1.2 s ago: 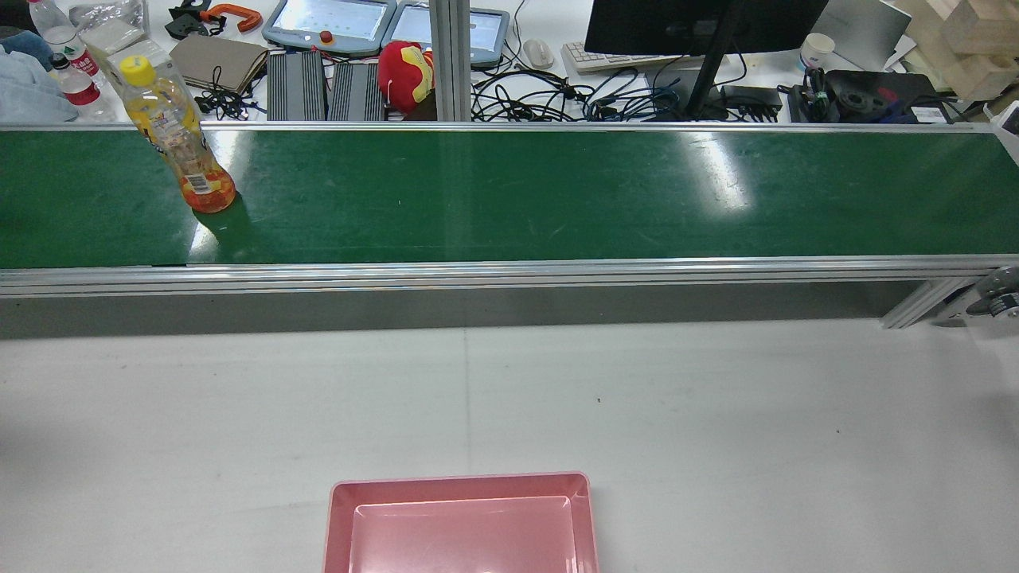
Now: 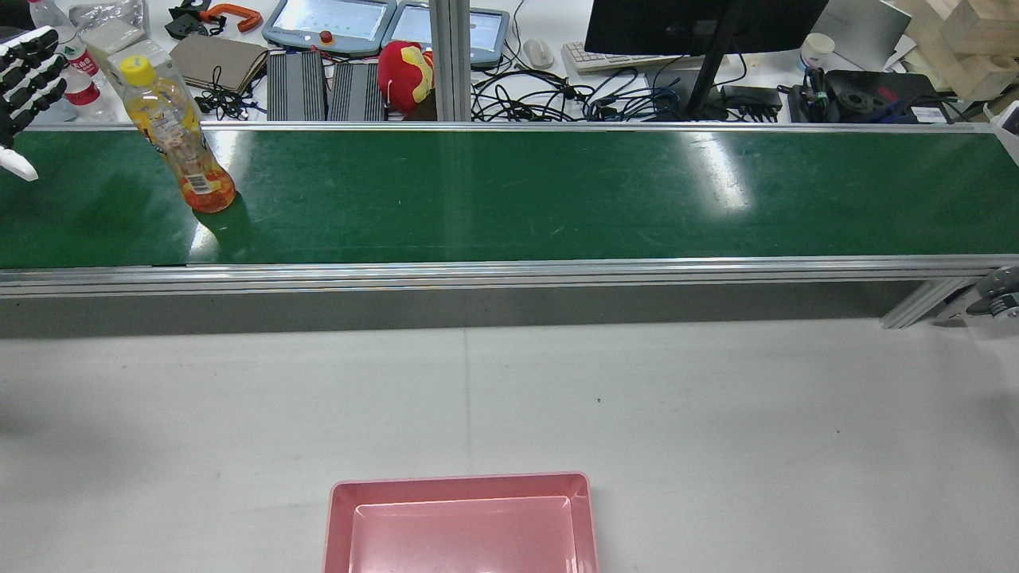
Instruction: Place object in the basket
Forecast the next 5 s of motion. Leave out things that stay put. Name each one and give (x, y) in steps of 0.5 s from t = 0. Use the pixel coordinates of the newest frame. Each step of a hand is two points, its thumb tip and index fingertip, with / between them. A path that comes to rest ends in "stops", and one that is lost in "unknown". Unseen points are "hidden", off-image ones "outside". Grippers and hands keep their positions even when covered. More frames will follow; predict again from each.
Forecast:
plastic drink bottle with yellow cap: (178, 138) (178, 138) (178, 138) (178, 138) (181, 138) (178, 137) (173, 138) (219, 164) (289, 258) (363, 373) (437, 489)
five-fingered robot hand: (35, 177)/(54, 33) (80, 182)/(100, 41) (124, 188)/(146, 48) (159, 185)/(185, 50) (184, 183)/(212, 52) (203, 150)/(225, 79) (187, 143)/(211, 119) (225, 176)/(251, 160) (303, 278)/(326, 254) (386, 401)/(407, 365) (470, 523)/(488, 477)

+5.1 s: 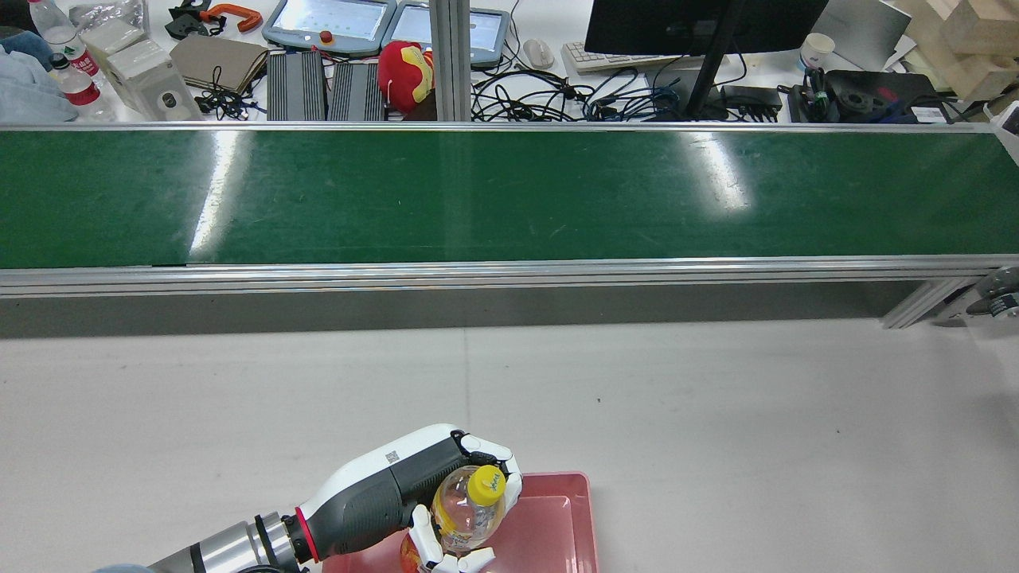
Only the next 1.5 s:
plastic drink bottle with yellow cap: (455, 517) (432, 531) (393, 555) (366, 571)
five-fingered robot hand: (490, 554)/(508, 505) (432, 567)/(510, 490) (379, 571)/(494, 474) (355, 571)/(478, 466)

